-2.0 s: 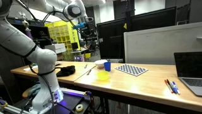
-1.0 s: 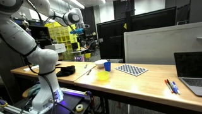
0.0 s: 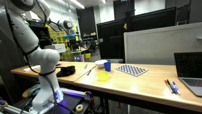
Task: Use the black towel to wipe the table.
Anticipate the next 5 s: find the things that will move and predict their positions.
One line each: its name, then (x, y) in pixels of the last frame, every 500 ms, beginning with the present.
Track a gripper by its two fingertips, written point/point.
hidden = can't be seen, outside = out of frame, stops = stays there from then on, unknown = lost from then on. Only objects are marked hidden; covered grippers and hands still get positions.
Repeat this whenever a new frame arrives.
gripper: (78, 49)/(72, 50) (74, 52)/(67, 52) (74, 54)/(67, 54) (73, 56)/(67, 56) (72, 59)/(66, 58) (72, 60)/(66, 59) (72, 60)/(66, 59) (73, 62)/(66, 61) (72, 65)/(66, 65) stops

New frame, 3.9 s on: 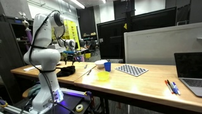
gripper: (72, 65)/(66, 65) (72, 65)/(66, 64) (72, 65)/(66, 64) (72, 65)/(66, 64) (72, 65)/(66, 64) (72, 67)/(66, 66) (72, 69)/(66, 68) (72, 69)/(68, 68) (70, 69)/(69, 68) stops

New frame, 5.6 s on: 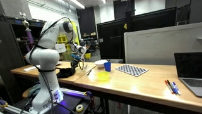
black towel: (66, 73) (68, 74) (69, 75) (71, 75) (73, 75) (75, 74) (77, 73) (78, 72) (79, 71) (80, 70) (80, 69)
gripper: (71, 70)/(71, 70) (73, 71)/(73, 71) (75, 71)/(75, 71) (77, 72)/(77, 72) (80, 72)/(79, 72) (81, 71)/(81, 71) (82, 70)/(82, 70) (83, 69)/(83, 69) (83, 68)/(83, 68) (83, 68)/(83, 68) (82, 67)/(82, 67)

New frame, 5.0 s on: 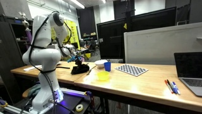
gripper: (82, 67)/(82, 67) (81, 66)/(81, 66) (81, 65)/(81, 65) (81, 65)/(81, 65) (82, 64)/(81, 65) (83, 63)/(79, 65) (81, 62)/(77, 65) (80, 60)/(76, 63) (77, 61)/(72, 62) (75, 61)/(69, 61) (77, 60)/(72, 59)

